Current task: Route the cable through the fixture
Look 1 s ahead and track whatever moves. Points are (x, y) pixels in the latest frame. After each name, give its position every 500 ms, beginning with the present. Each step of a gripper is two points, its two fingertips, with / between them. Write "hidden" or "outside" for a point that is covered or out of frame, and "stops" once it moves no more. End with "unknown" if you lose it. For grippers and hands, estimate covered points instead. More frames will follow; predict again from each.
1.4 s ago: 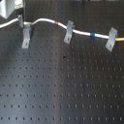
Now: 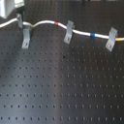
robot gripper: (21, 28)/(22, 26) (20, 32)/(22, 29) (19, 33)/(21, 30)

